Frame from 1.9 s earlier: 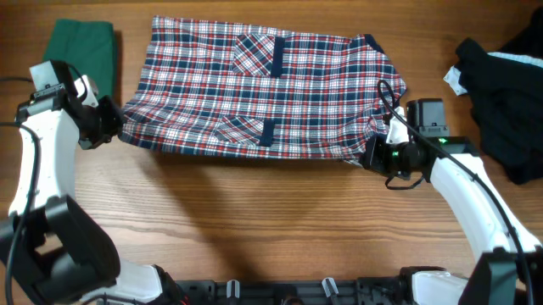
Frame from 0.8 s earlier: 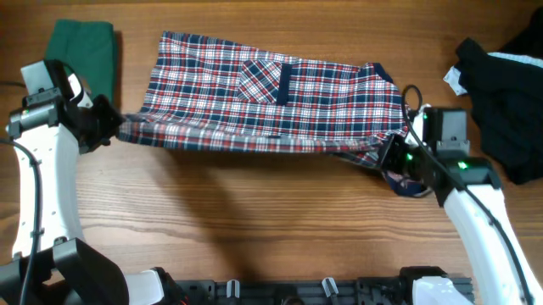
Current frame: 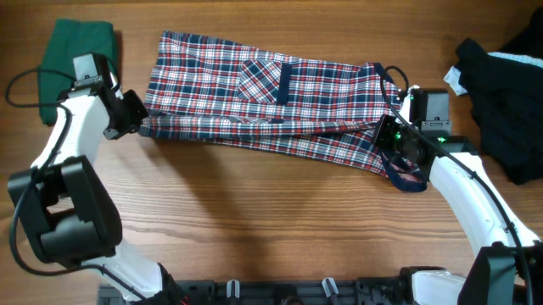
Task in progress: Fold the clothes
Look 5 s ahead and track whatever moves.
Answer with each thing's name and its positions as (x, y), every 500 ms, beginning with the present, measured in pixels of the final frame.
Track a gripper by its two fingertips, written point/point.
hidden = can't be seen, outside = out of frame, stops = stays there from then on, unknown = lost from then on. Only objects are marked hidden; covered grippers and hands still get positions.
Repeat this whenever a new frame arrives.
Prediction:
robot's left gripper: (136, 121)/(137, 121) (137, 105)/(137, 105) (151, 106)/(168, 98) (149, 105)/(162, 98) (154, 95)/(154, 95) (154, 86)/(154, 85) (136, 86)/(169, 69) (139, 98)/(172, 81) (144, 99)/(163, 88) (158, 96)/(158, 96) (160, 101)/(160, 101)
robot's right gripper: (380, 129)/(380, 129) (378, 127)/(378, 128) (378, 125)/(379, 125) (376, 129)/(377, 130) (367, 125)/(387, 131) (360, 124)/(392, 134) (360, 124)/(392, 134) (353, 100)/(383, 109) (350, 126)/(351, 126) (350, 131)/(350, 132) (349, 130)/(349, 130)

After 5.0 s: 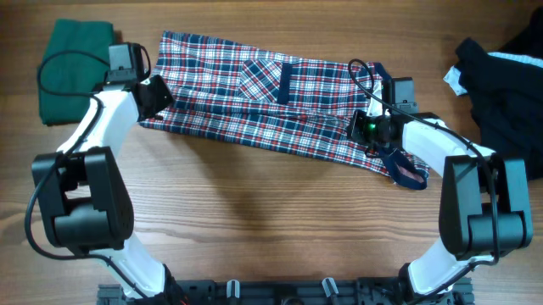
robot's left gripper: (160, 101)/(160, 101) (164, 107)/(164, 107) (161, 83)/(161, 83) (159, 68)/(159, 68) (170, 87)/(170, 87) (188, 97)/(188, 97) (215, 103)/(215, 103) (206, 106)/(206, 106) (200, 93)/(200, 93) (199, 62)/(199, 62) (195, 63)/(195, 63)

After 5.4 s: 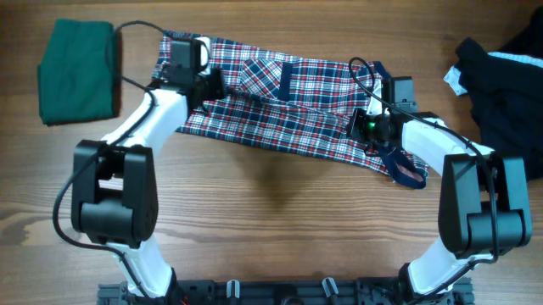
robot's left gripper: (217, 82)/(217, 82) (246, 97)/(246, 97) (255, 111)/(256, 111) (260, 104)/(261, 105) (264, 94)/(266, 94) (260, 84)/(261, 84) (264, 99)/(264, 99) (270, 105)/(270, 106) (272, 95)/(272, 95) (271, 84)/(273, 85) (228, 70)/(241, 70)
robot's right gripper: (349, 128)/(349, 128) (349, 128)/(349, 128) (349, 128)/(349, 128) (349, 128)/(349, 128) (349, 128)/(349, 128) (349, 128)/(349, 128) (349, 126)/(349, 126) (349, 126)/(349, 126) (349, 126)/(349, 126) (349, 124)/(349, 125) (351, 86)/(374, 91)

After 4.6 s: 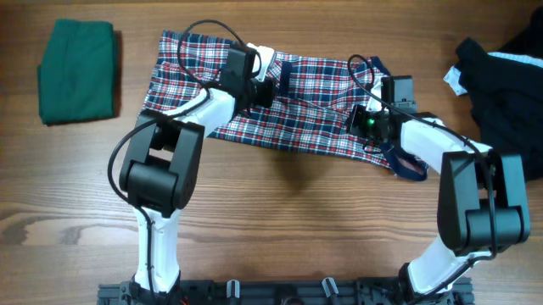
robot's left gripper: (270, 84)/(271, 85) (211, 73)/(224, 73) (190, 109)/(190, 109) (167, 110)/(167, 110) (166, 118)/(166, 118) (167, 140)/(167, 140) (167, 134)/(167, 134) (171, 119)/(171, 119) (173, 89)/(180, 85) (171, 119)/(171, 119) (174, 129)/(174, 129)
robot's right gripper: (348, 122)/(349, 123) (353, 83)/(376, 89) (331, 109)/(353, 113) (332, 107)/(354, 112) (332, 107)/(354, 111) (334, 107)/(358, 111) (332, 79)/(359, 80) (337, 65)/(365, 65) (358, 71)/(388, 78) (352, 109)/(352, 109) (349, 133)/(349, 133)

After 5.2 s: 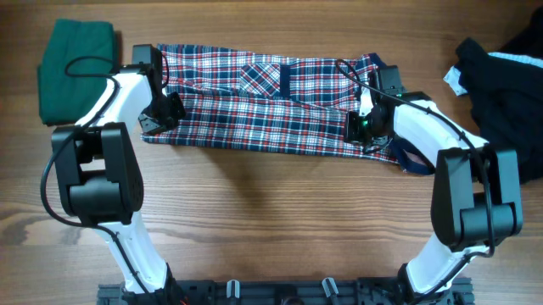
plaid shirt with navy trim: (277, 103) (278, 109) (279, 130) (279, 134) (291, 146) (291, 146) (291, 146) (288, 139) (286, 134) (279, 122) (272, 112)
robot's left gripper: (173, 127)/(173, 127) (172, 137)/(172, 137) (172, 164)/(172, 164) (173, 168)/(173, 168) (192, 196)/(192, 196) (190, 195)/(190, 195) (191, 195)/(191, 195) (189, 195)/(189, 195) (187, 194)/(187, 194) (142, 146)/(142, 146) (143, 145)/(143, 145)
robot's right gripper: (349, 138)/(349, 138) (349, 149)/(350, 149) (351, 168)/(351, 168) (349, 177)/(350, 177) (346, 181)/(346, 181) (347, 180)/(347, 180) (349, 177)/(349, 177) (364, 153)/(364, 153) (371, 149)/(372, 149) (396, 134)/(397, 134) (395, 110)/(397, 111)

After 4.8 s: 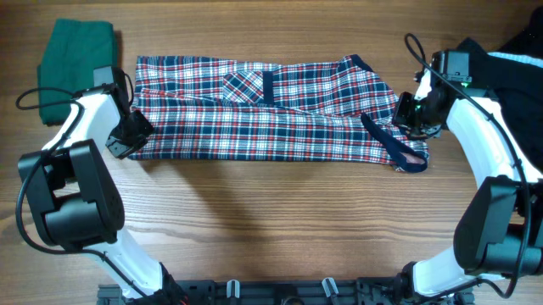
robot's left gripper: (138, 148)/(138, 148) (156, 130)/(157, 129) (128, 57)/(162, 45) (144, 59)/(177, 53) (134, 59)/(165, 51) (132, 53)/(161, 44) (138, 63)/(164, 55) (153, 61)/(153, 61) (156, 61)/(156, 61) stops
robot's right gripper: (397, 119)/(399, 120) (391, 106)/(394, 107) (375, 45)/(406, 47) (365, 52)/(394, 52) (346, 57)/(374, 55) (346, 59)/(374, 57) (346, 63)/(373, 61) (353, 61)/(375, 60) (349, 70)/(372, 69) (347, 63)/(370, 63) (347, 61)/(357, 61)

